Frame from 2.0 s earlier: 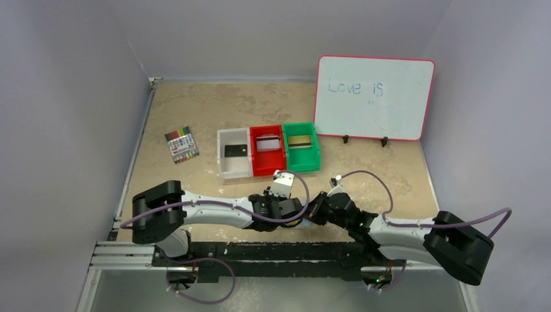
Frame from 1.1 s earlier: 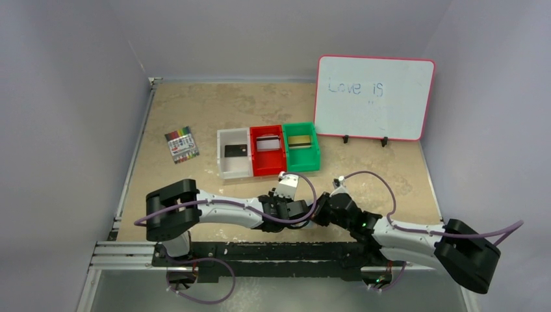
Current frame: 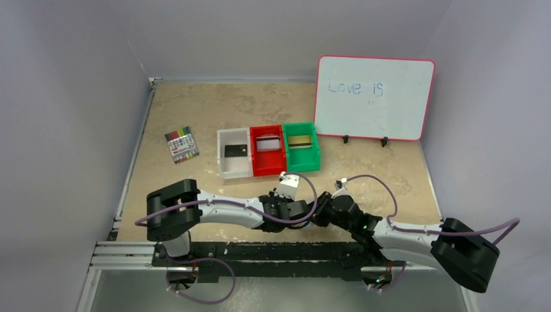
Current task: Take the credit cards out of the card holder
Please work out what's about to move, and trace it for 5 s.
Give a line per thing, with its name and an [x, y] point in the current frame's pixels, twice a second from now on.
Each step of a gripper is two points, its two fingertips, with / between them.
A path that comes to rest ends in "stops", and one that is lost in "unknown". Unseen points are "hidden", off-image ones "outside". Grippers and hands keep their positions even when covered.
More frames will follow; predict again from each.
plain gold card: hidden hidden [301, 208] [307, 205] [297, 198] [287, 200] [283, 212] [280, 213] stops
robot's left gripper: [279, 207]/[282, 208] [279, 208]/[282, 208] [279, 207]/[282, 208] [277, 206]/[282, 207] [263, 185]/[279, 186] [263, 178]/[279, 185] [272, 195]/[279, 204] [277, 209]/[277, 209] stops
robot's right gripper: [298, 210]/[300, 212] [298, 212]/[299, 213] [302, 206]/[302, 206] [312, 203]/[312, 203] [301, 195]/[301, 195] [289, 196]/[289, 196] [282, 207]/[282, 207] [280, 210]/[280, 210] [278, 220]/[278, 197] [277, 215]/[277, 209] [277, 213]/[277, 212]

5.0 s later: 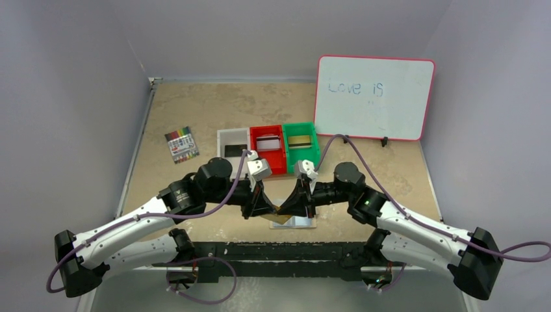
plain gold card: [277, 215] [279, 206] [288, 176] [296, 156] [298, 145] hidden hidden hidden hidden hidden [299, 142]
robot's left gripper: [276, 210]/[276, 210] [262, 191]/[272, 203] [213, 162]/[235, 164] [195, 164]/[219, 162] stops
robot's right gripper: [277, 212]/[277, 212] [278, 204]/[278, 204] [288, 176]/[288, 176] [302, 157]/[302, 157] [304, 142]/[304, 142] [301, 140]/[301, 140] [297, 137]/[297, 137] [297, 139]/[297, 139] [296, 134]/[296, 134] stops

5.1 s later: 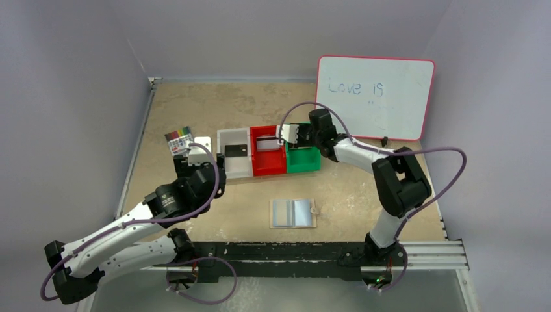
robot's left gripper: [192, 165]/[216, 163] [193, 165]/[217, 163] [194, 165]/[217, 163] [194, 165]/[217, 163] [195, 165]/[217, 163] [195, 165]/[217, 163] [195, 165]/[217, 164] [195, 165]/[218, 164] [195, 165]/[218, 164] [191, 164]/[215, 162] [182, 162]/[207, 156]
robot's right gripper: [297, 135]/[298, 128] [301, 127]/[308, 116] [298, 143]/[300, 142] [298, 148]/[301, 147] [298, 147]/[301, 147] [295, 148]/[299, 148] [293, 148]/[297, 147] [293, 145]/[297, 145] [296, 133]/[303, 133] [304, 143]/[328, 145] [304, 155]/[320, 161]

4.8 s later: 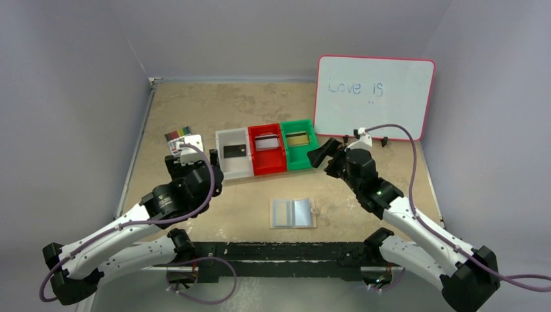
robot's left gripper: [184, 162]/[209, 157] [179, 162]/[204, 156] [180, 163]/[205, 156] [177, 163]/[202, 156] [178, 163]/[202, 156] [178, 163]/[202, 156] [179, 163]/[203, 156] [180, 163]/[204, 156] [182, 162]/[205, 156] [187, 164]/[210, 158] [224, 181]/[245, 176]
robot's right gripper: [309, 153]/[327, 160] [286, 169]/[301, 171] [268, 206]/[288, 206] [272, 209]/[290, 209] [276, 213]/[290, 213] [278, 212]/[282, 212] [278, 209]/[278, 209] [292, 212]/[293, 212] [306, 213]/[312, 216] [285, 202]/[291, 204] [288, 209]/[293, 212]

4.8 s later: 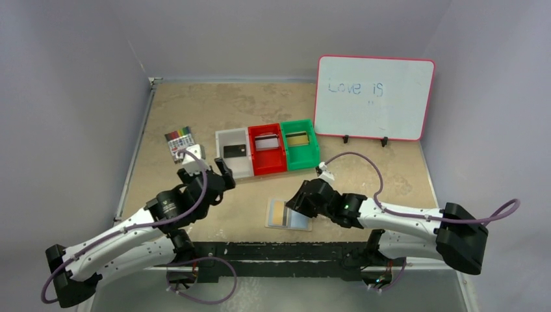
robot's left gripper: [208, 177]/[230, 170] [245, 188]/[262, 184] [263, 198]/[274, 197] [269, 210]/[278, 211] [271, 209]/[278, 209] [272, 211]/[278, 211] [274, 210]/[275, 210] [273, 211]/[279, 211] [276, 208]/[277, 208] stops

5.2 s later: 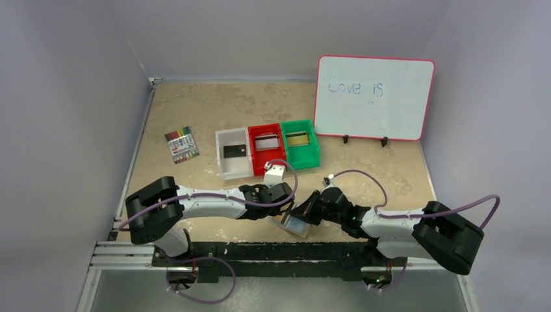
open card holder: [289, 219] [290, 219] [290, 219] [289, 218] [292, 218] [290, 216] [282, 212] [266, 205] stops
gold card with black stripe: [284, 214] [288, 214] [288, 215] [286, 213] [291, 212] [291, 212] [282, 205] [274, 192] stops
robot's left gripper: [275, 205]/[275, 205] [275, 205]/[275, 205] [275, 206]/[276, 206] [274, 206]/[275, 206] [267, 207]/[267, 207] [268, 202]/[270, 202] [267, 198]/[270, 198] [256, 197]/[260, 197] [255, 201]/[259, 201] stops
robot's right gripper: [290, 213]/[290, 213] [294, 215]/[294, 215] [293, 214]/[296, 217] [291, 212]/[291, 212] [296, 212]/[296, 212] [298, 213]/[298, 213] [283, 205]/[283, 205] [270, 198]/[270, 198] [268, 199]/[268, 199] [269, 197]/[269, 197] [280, 194]/[280, 194]

